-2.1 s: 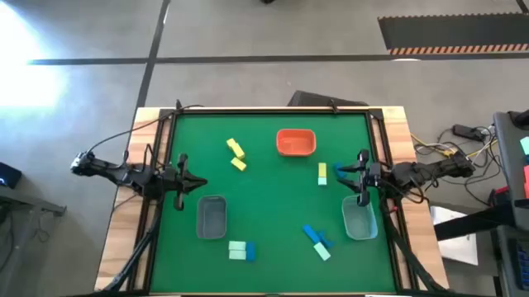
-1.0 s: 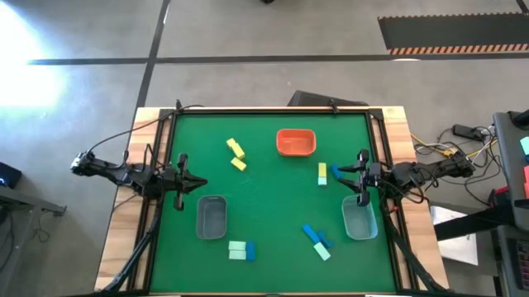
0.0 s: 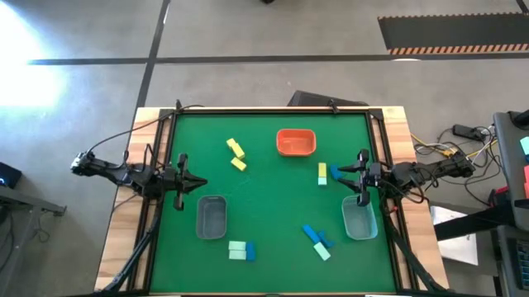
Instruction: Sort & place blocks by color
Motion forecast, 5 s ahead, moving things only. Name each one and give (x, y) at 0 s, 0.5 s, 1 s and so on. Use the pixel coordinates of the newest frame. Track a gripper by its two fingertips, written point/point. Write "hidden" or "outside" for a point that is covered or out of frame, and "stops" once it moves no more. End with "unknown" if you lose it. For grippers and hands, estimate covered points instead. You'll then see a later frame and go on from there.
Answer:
robot's left gripper: (208, 183)/(208, 183) (195, 169)/(195, 169) (190, 159)/(190, 159) (206, 148)/(206, 148) (236, 151)/(236, 151) (240, 170)/(240, 170) (235, 167)/(235, 167) (237, 162)/(236, 168) (241, 162)/(238, 171) (245, 165)/(241, 173) (244, 166)/(241, 175)
robot's right gripper: (336, 180)/(337, 171) (337, 178)/(338, 170) (337, 178)/(338, 169) (337, 178)/(338, 169) (337, 178)/(338, 169) (338, 169)/(340, 161) stops

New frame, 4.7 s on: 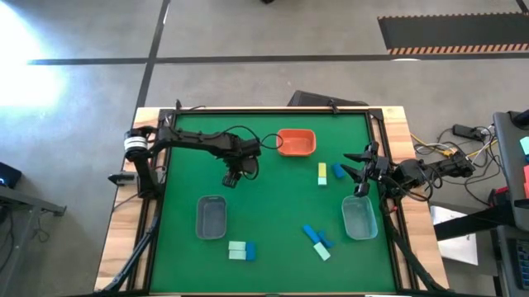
robot's left gripper: (243, 167)/(240, 176) (246, 166)/(242, 174) (244, 167)/(241, 175) (243, 170)/(241, 175) (247, 171)/(245, 177) (250, 186)/(249, 192) (216, 206)/(216, 213) (213, 206)/(216, 212) (213, 203)/(218, 214) (253, 192)/(253, 206) (254, 171)/(257, 187)

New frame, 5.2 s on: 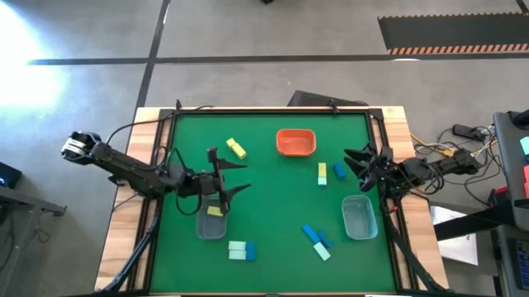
robot's right gripper: (340, 159)/(341, 153) (333, 153)/(338, 149) (339, 167)/(345, 164) (338, 166)/(345, 164) (337, 170)/(345, 166) (336, 172)/(345, 167) (337, 171)/(342, 168) (335, 171)/(340, 169) (334, 178)/(338, 176) (327, 185)/(332, 183) (341, 206)/(347, 204)

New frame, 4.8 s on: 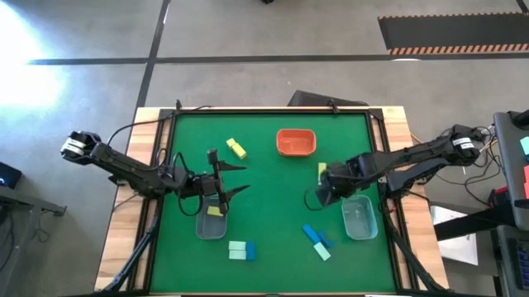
robot's left gripper: (247, 169)/(250, 185) (247, 169)/(250, 185) (247, 169)/(250, 185) (247, 169)/(250, 185) (247, 169)/(250, 185) (247, 168)/(250, 184) (245, 158)/(250, 171) (246, 155)/(252, 166) (246, 155)/(252, 167) (251, 166)/(255, 179) (251, 165)/(255, 178)
robot's right gripper: (331, 199)/(336, 197) (353, 216)/(359, 215) (357, 221)/(363, 220) (357, 220)/(364, 219) (356, 221)/(365, 219) (341, 205)/(350, 201) (332, 184)/(339, 178) (325, 173)/(333, 166) (318, 187)/(325, 179) (316, 177)/(323, 173) (315, 182)/(323, 179)

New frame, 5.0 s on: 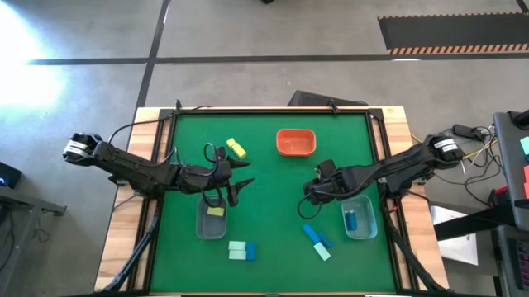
robot's left gripper: (251, 165)/(255, 178) (251, 163)/(255, 177) (250, 163)/(254, 177) (250, 163)/(254, 177) (250, 164)/(254, 177) (250, 164)/(254, 177) (250, 164)/(254, 178) (249, 164)/(253, 178) (248, 166)/(251, 180) (244, 172)/(244, 186) (244, 159)/(239, 170)
robot's right gripper: (315, 182)/(323, 179) (316, 183)/(328, 180) (316, 183)/(327, 181) (317, 182)/(322, 181) (313, 181)/(319, 179) (299, 152)/(304, 151) (292, 143)/(297, 141) (290, 142)/(299, 140) (294, 164)/(300, 157) (305, 181)/(309, 175) (307, 179)/(311, 173)

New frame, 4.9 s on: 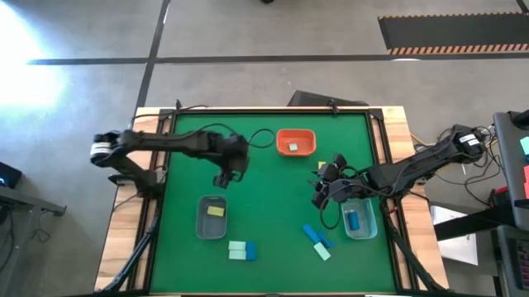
robot's left gripper: (242, 162)/(237, 173) (245, 150)/(240, 160) (245, 148)/(240, 157) (245, 151)/(242, 157) (256, 159)/(254, 165) (254, 202)/(254, 209) (222, 211)/(222, 217) (218, 211)/(218, 218) (220, 212)/(219, 222) (219, 214)/(219, 223) (226, 211)/(225, 220)

